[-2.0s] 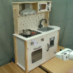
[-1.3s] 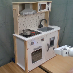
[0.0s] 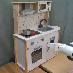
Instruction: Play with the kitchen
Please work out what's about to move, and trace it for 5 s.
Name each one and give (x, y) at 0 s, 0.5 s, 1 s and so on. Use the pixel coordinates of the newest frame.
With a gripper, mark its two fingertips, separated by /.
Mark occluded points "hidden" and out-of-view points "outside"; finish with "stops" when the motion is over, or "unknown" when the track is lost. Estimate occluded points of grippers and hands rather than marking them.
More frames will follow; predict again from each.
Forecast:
gripper: (48, 43)/(52, 43) (46, 43)/(50, 44) (45, 42)/(48, 44) (43, 41)/(47, 44) (42, 41)/(45, 45) (40, 41)/(43, 45) (39, 41)/(41, 45) (37, 41)/(39, 45) (35, 41)/(36, 46) (32, 41)/(34, 46) (31, 41)/(32, 46)

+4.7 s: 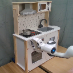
gripper: (31, 41)/(33, 46) (31, 42)/(32, 45) (32, 44)/(32, 44) stops

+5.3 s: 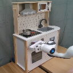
gripper: (32, 44)/(32, 44) (31, 44)/(33, 43) (30, 45)/(35, 42) (31, 46)/(36, 44) (33, 46)/(38, 44) (36, 45)/(42, 43) (39, 44)/(44, 42) (42, 43)/(47, 41) (45, 42)/(50, 40) (46, 41)/(51, 39) (47, 40)/(52, 38)

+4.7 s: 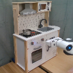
gripper: (46, 40)/(51, 39) (47, 39)/(52, 38) (47, 38)/(52, 36) (46, 38)/(50, 37) (45, 39)/(49, 37) (43, 40)/(47, 38) (40, 41)/(44, 39) (41, 41)/(43, 40) (42, 40)/(42, 40) stops

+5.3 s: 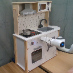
gripper: (42, 40)/(42, 40) (42, 40)/(42, 40) (42, 40)/(42, 40) (42, 40)/(42, 40) (42, 40)/(42, 40) (42, 40)/(42, 40) (42, 40)/(42, 40) (42, 40)/(42, 40) (42, 37)/(42, 42) (42, 37)/(43, 43) (42, 37)/(43, 43)

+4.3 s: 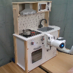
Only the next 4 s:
gripper: (42, 37)/(42, 43) (42, 37)/(43, 43) (42, 38)/(43, 42) (42, 38)/(43, 42) (41, 38)/(44, 42) (41, 38)/(44, 41) (40, 38)/(44, 41) (41, 38)/(44, 41) (42, 38)/(46, 41)

